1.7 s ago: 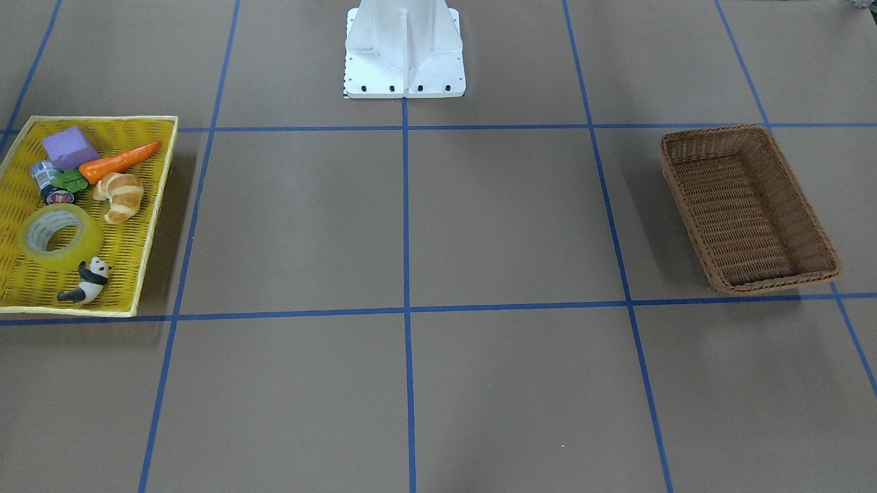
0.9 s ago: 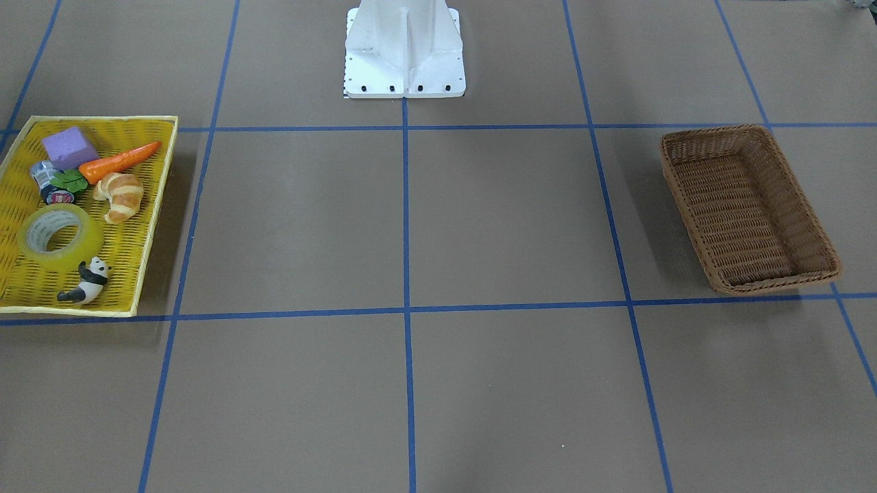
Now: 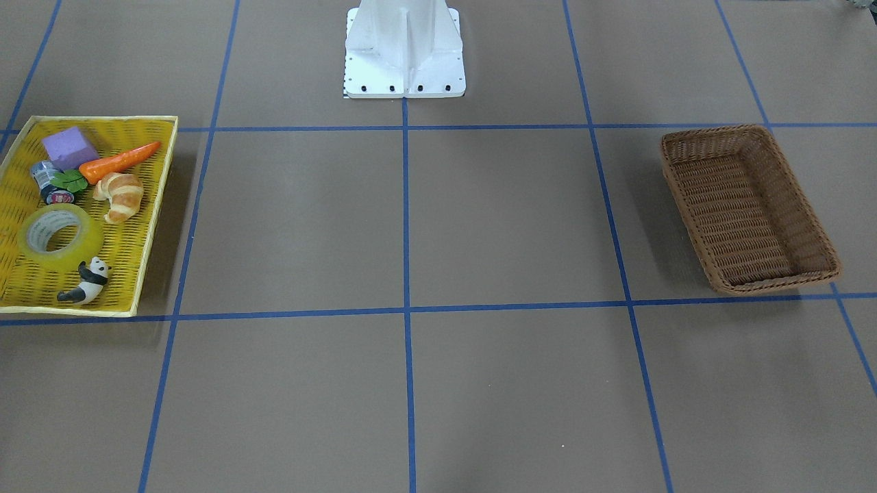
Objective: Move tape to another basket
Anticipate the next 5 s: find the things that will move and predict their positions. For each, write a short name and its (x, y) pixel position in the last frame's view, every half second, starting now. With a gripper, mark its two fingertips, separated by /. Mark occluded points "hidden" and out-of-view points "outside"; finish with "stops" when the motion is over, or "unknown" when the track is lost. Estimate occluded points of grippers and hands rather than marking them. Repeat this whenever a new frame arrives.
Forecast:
yellow tape roll: (60, 236) (60, 236) (60, 236) (61, 236) (63, 236) (66, 236) (77, 229) (120, 215) (194, 195) (269, 175) (320, 128)
robot's left gripper: outside outside outside outside outside outside outside outside outside outside/(868, 249) (850, 265)/(812, 253)
robot's right gripper: outside outside (26, 230)/outside (66, 231)/(21, 258) (70, 235)/(27, 260) (67, 248)/(51, 257) (77, 241)/(68, 248) (99, 238)/(91, 246) (136, 229)/(126, 236) (224, 199)/(214, 207) (334, 137)/(327, 147)

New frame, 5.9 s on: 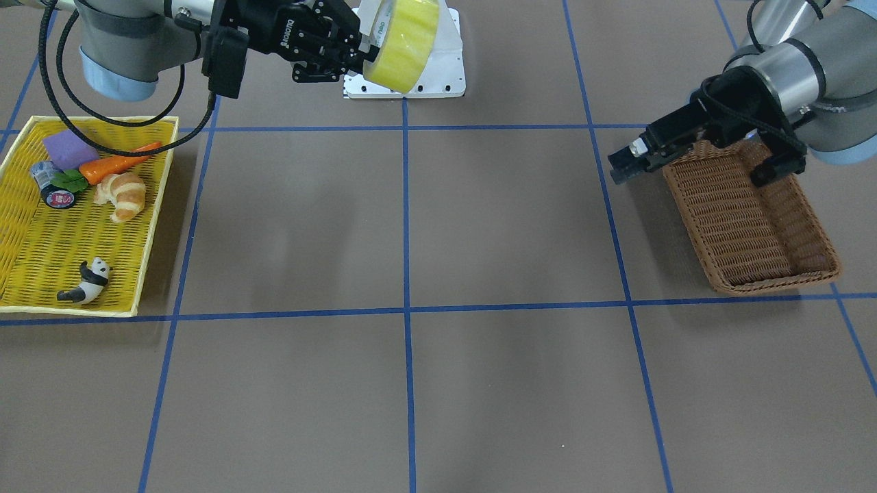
yellow tape roll: (401, 40) (408, 33) (415, 25) (421, 21) (426, 18) (427, 18) (429, 18) (431, 19) (433, 20) stops
robot's left gripper: (614, 181)/(612, 166) (536, 96)/(542, 62) (477, 25)/outside (451, 14)/outside (446, 13)/outside (443, 12)/outside (442, 12)/outside (444, 14)/outside stops
robot's right gripper: (386, 60)/(381, 72) (397, 42)/(393, 54) (403, 37)/(398, 49) (409, 28)/(404, 40) (414, 26)/(410, 37) (420, 26)/(415, 38) (421, 26)/(416, 37) (422, 23)/(417, 35) (422, 26)/(418, 37) (425, 30)/(420, 41) (426, 33)/(421, 44)

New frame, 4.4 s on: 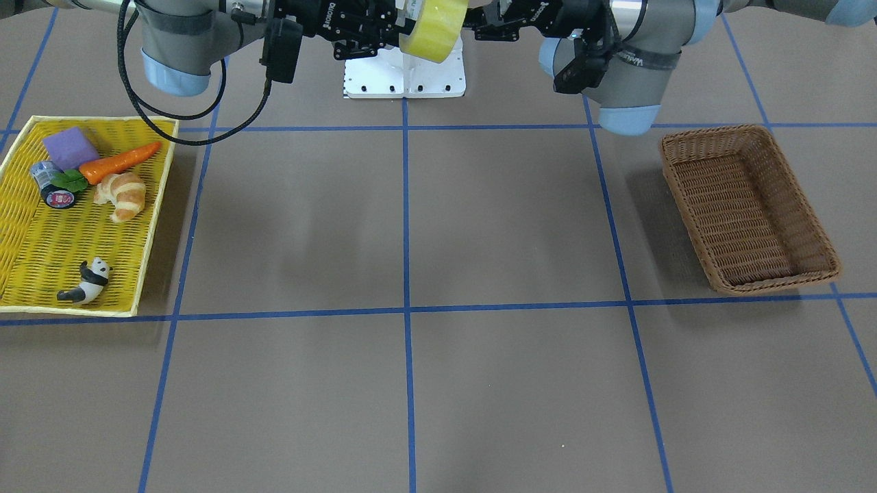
yellow tape roll: (434, 22) (436, 23) (437, 25) (444, 19) (453, 23) (467, 51) (525, 105) (615, 179) (692, 229) (736, 222) (751, 217)
robot's left gripper: (445, 16)/outside (442, 12)/outside (440, 8)/outside outside outside (466, 13)/(470, 2) (478, 106)/(477, 95) (582, 198)/(575, 192) (678, 228)/(668, 224) (726, 219)/(715, 216) (744, 211)/(733, 209)
robot's right gripper: (424, 29)/(420, 40) (425, 33)/(421, 44) (426, 33)/(422, 44) (428, 30)/(421, 47) (427, 13)/(409, 57) (379, 49)/(359, 93) (243, 157)/(215, 194) (85, 249)/(35, 275) outside outside outside

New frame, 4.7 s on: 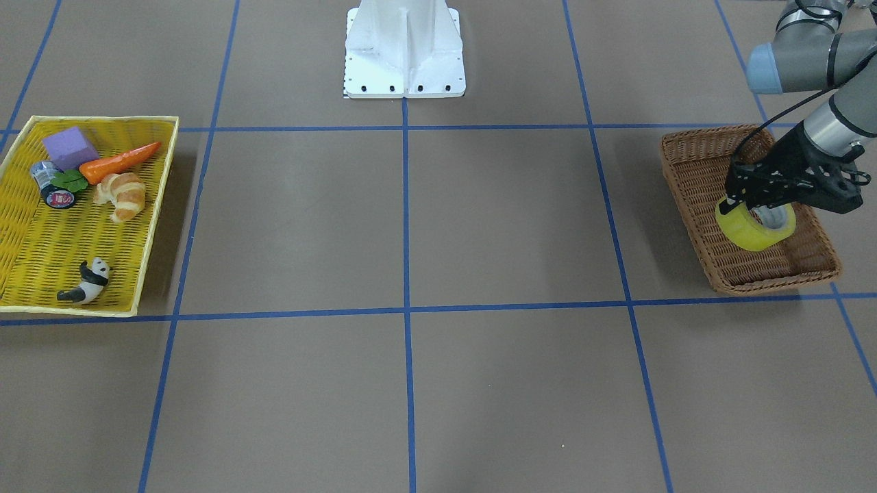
robot's left gripper: (733, 214)/(722, 211) (752, 207)/(740, 205) (790, 198)/(742, 187) (854, 198)/(802, 185) outside outside outside outside stops

